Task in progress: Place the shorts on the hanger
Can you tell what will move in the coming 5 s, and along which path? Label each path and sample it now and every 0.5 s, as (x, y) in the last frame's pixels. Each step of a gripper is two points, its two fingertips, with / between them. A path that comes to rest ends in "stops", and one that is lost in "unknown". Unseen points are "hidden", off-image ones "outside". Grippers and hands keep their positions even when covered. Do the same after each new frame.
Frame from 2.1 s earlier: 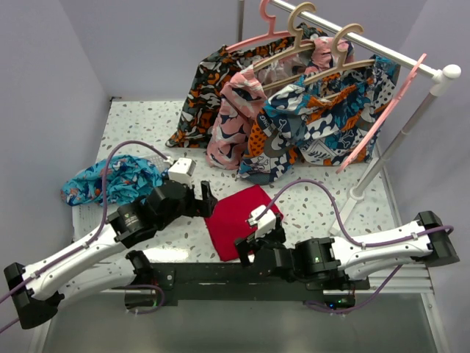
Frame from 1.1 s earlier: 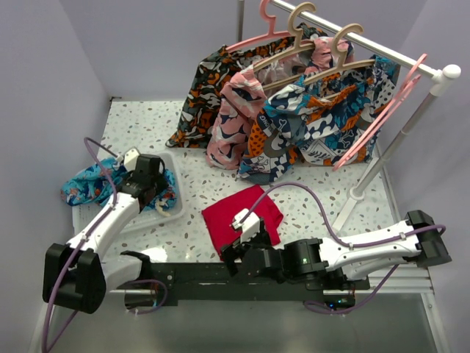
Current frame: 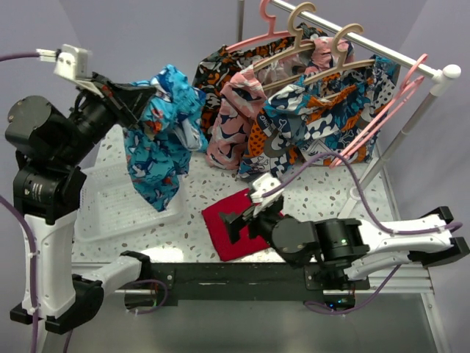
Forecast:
turquoise shark-print shorts: (163, 132) (205, 168) (204, 179) (206, 180) (210, 183) (219, 190) (226, 195) (235, 193) (240, 186) (244, 179) (242, 168)
robot's left gripper: (155, 87)/(155, 87) (204, 141)/(204, 141) (203, 148)/(203, 148) (205, 149)/(205, 149) (212, 150)/(212, 150) (226, 150)/(240, 156) (207, 180)/(218, 184) (225, 201)/(235, 200) (238, 201)/(244, 199) (236, 189)/(236, 189) (215, 107)/(215, 107)
robot's right gripper: (220, 211)/(248, 190) (258, 186)/(286, 164) (233, 199)/(251, 182) (235, 180)/(247, 171) (246, 163)/(246, 163) (270, 134)/(270, 134) (271, 129)/(271, 129) (265, 141)/(265, 141) (264, 143)/(264, 143) (302, 131)/(302, 131) (330, 124)/(330, 124)

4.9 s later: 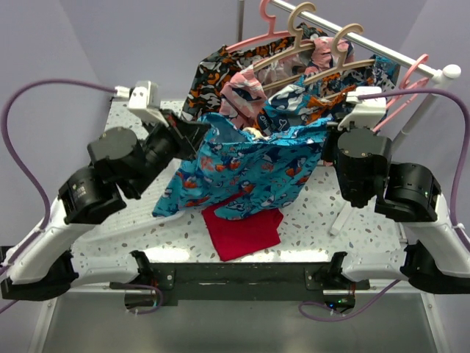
turquoise shark-print shorts: (242, 168) (242, 170) (237, 208) (245, 214) stops
pink plastic hanger: (384, 111) (384, 111) (384, 111) (384, 114) (383, 110) (389, 111) (383, 108) (389, 111) (382, 103) (347, 106) (277, 128)
robot's left gripper: (210, 124)/(210, 124) (201, 117)/(201, 117) (187, 210)/(187, 210) (187, 200)/(203, 201) (250, 160)/(267, 173) (326, 124)/(346, 150) (344, 128)/(346, 130) (343, 131)/(344, 132) (340, 123)/(341, 125) (325, 123)/(326, 125) (239, 153)/(239, 154)
robot's right gripper: (331, 125)/(331, 125) (317, 126)/(317, 126) (280, 212)/(280, 212) (268, 220)/(286, 218) (271, 227)/(287, 225) (266, 230)/(282, 228) (266, 230)/(281, 228) (266, 231)/(281, 229) (266, 231)/(282, 229) (270, 230)/(286, 228) (273, 227)/(290, 225)

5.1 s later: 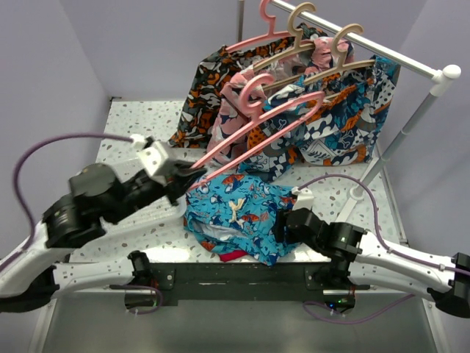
pink plastic hanger: (257, 134) (213, 197) (200, 209) (200, 217) (204, 228) (209, 230) (215, 229) (230, 225) (257, 217) stops
robot's left gripper: (207, 166)/(208, 167) (174, 213)/(175, 215) (160, 225)/(160, 226) (159, 232)/(160, 233) (163, 241)/(164, 242) (166, 240)/(167, 242) (166, 240)/(167, 242) (187, 231)/(188, 232) (221, 228)/(222, 230) (228, 230)/(228, 231) (229, 230)/(229, 231)
robot's right gripper: (272, 229)/(288, 226) (266, 246)/(282, 238) (267, 257)/(282, 247) (278, 236)/(278, 235) (281, 228)/(281, 228) (279, 222)/(279, 222) (286, 215)/(286, 215) (274, 203)/(274, 203) (275, 203)/(275, 203) (268, 205)/(282, 201) (260, 202)/(274, 199)

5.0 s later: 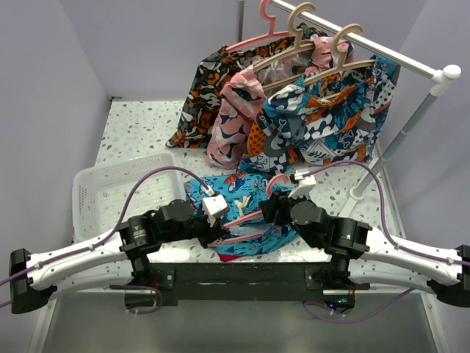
turquoise shark-print shorts: (248, 214) (248, 214) (248, 214) (248, 213) (249, 213) (249, 213) (249, 213) (250, 212) (253, 210) (254, 202) (246, 191)
pink plastic hanger: (258, 218) (257, 218) (257, 216) (258, 217) (260, 216) (261, 216) (261, 216) (262, 211) (264, 192) (264, 178) (259, 167)
robot's left gripper: (229, 230)/(229, 231) (229, 228)/(229, 229) (227, 227)/(227, 228) (228, 228)/(228, 229) (210, 212)/(224, 222) (188, 216)/(202, 218) (192, 223)/(201, 223) (199, 225)/(199, 225) (202, 208)/(202, 208) (195, 193)/(195, 193) (204, 174)/(204, 174)
robot's right gripper: (260, 202)/(274, 199) (261, 203)/(275, 200) (266, 205)/(281, 202) (266, 197)/(269, 197) (268, 196)/(271, 196) (273, 197)/(276, 196) (275, 197)/(278, 196) (277, 195)/(280, 194) (280, 172)/(283, 172) (278, 154)/(281, 154) (258, 146)/(262, 145)

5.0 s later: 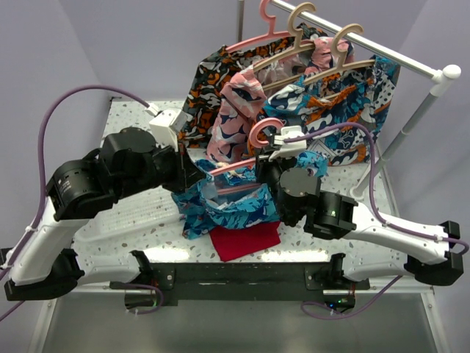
turquoise shark-print shorts: (246, 191) (245, 185) (241, 197) (238, 206) (238, 206) (240, 207) (240, 204) stops
pink plastic hanger: (258, 168) (263, 152) (257, 165) (254, 174) (258, 173) (260, 174) (257, 170) (251, 165) (251, 166) (250, 168) (248, 171)
robot's left gripper: (204, 174)/(204, 174) (209, 152)/(210, 152) (218, 172)/(238, 189) (228, 175)/(231, 180) (185, 175)/(201, 192) (204, 191)/(216, 205) (212, 200)/(213, 201) (210, 196)/(211, 197) (209, 197)/(209, 198) (204, 201)/(205, 202) (200, 200)/(201, 201)
robot's right gripper: (258, 146)/(262, 145) (258, 126)/(263, 124) (243, 156)/(247, 155) (244, 157)/(248, 155) (254, 156)/(257, 155) (255, 156)/(259, 154) (251, 163)/(266, 156) (226, 197)/(237, 185) (236, 184)/(236, 184) (255, 168)/(255, 168) (228, 197)/(228, 197)

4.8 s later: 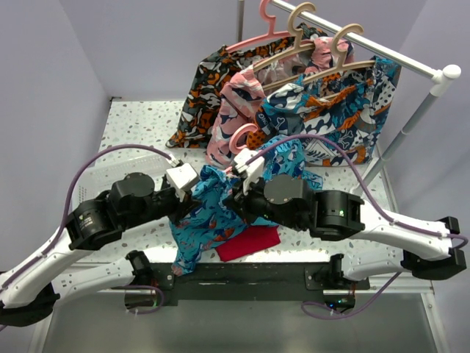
turquoise shark-print shorts: (241, 199) (236, 204) (235, 206) (236, 208) (235, 210) (234, 206) (239, 200) (261, 185) (277, 176) (296, 159) (323, 143)
pink plastic hanger: (248, 169) (248, 174) (250, 177) (251, 182) (250, 182) (249, 181) (251, 174) (278, 152) (300, 138) (326, 121) (353, 104)
robot's left gripper: (201, 200)/(202, 201) (200, 203)/(201, 204) (201, 206)/(201, 207) (201, 208)/(202, 209) (200, 209)/(201, 210) (198, 208)/(198, 209) (199, 203)/(200, 204) (220, 182)/(220, 183) (245, 169)/(246, 170) (271, 152)/(272, 153) (303, 134)/(303, 135)
robot's right gripper: (225, 198)/(225, 198) (254, 173)/(254, 173) (236, 190)/(246, 180) (227, 188)/(229, 186) (232, 187)/(232, 187) (241, 185)/(256, 178) (290, 169)/(306, 164) (301, 177)/(315, 168) (299, 180)/(311, 171) (281, 210)/(291, 199) (266, 231)/(277, 222)

